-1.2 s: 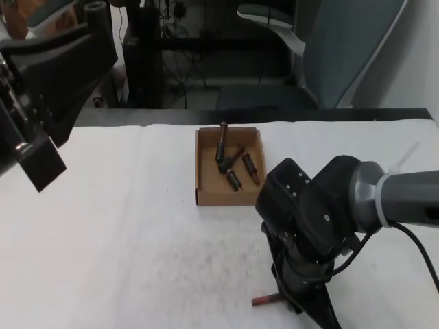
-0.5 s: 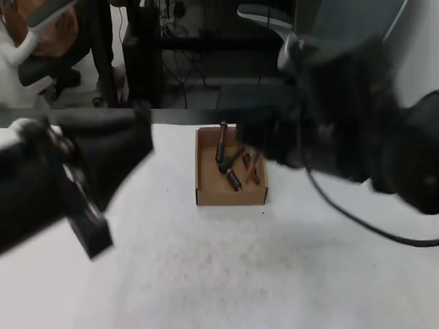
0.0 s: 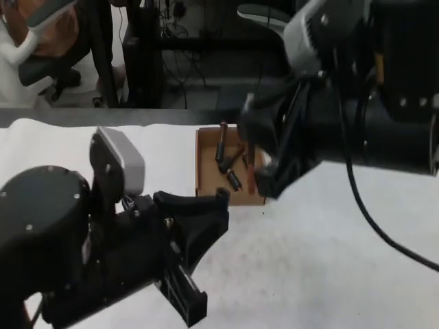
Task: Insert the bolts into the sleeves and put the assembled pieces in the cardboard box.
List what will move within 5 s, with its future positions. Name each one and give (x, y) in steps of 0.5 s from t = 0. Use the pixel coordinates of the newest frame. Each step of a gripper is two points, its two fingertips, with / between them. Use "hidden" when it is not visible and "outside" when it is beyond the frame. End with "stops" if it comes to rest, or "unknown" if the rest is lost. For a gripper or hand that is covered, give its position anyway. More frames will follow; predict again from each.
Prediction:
rusty bolt: (250, 158) (239, 136) (228, 128) (227, 123) (224, 133) (221, 143) (219, 184) (206, 151) (239, 136) (246, 170) (245, 179)
dark metal sleeve: (222, 207) (219, 184) (217, 180) (218, 175) (219, 172) (220, 169) (219, 169) (206, 141) (240, 131) (246, 169) (245, 179)
left gripper: (226, 217)/(219, 202) (225, 193)/(217, 179) (224, 189)/(215, 175) (225, 184)/(216, 171) (226, 182)/(217, 168) (227, 179)/(217, 164) (224, 180)/(215, 164) (213, 147)/(204, 137) (244, 138)/(238, 129) (245, 136)/(237, 120) (218, 66)/(206, 45)
right gripper: (242, 127)/(253, 112) (230, 105)/(241, 89) (219, 95)/(232, 78) (217, 86)/(232, 70) (213, 97)/(228, 80) (209, 107)/(224, 90) (185, 138)/(222, 103) (289, 58)/(312, 27) (299, 161)/(341, 119) (303, 179)/(345, 137) (338, 141)/(357, 118)

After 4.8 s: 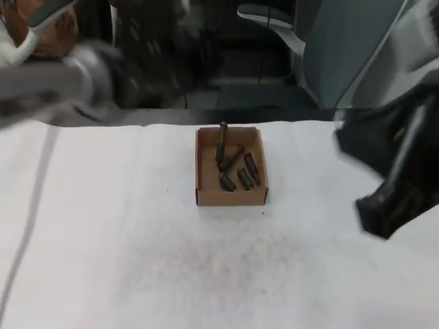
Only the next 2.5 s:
left gripper: (218, 66)/(206, 45) outside outside (26, 177)/(18, 169) (53, 237)/(45, 230) (58, 257)/(51, 250)
right gripper: (338, 141)/(357, 118) outside outside outside (398, 311)/(405, 304) (393, 327)/(398, 322)

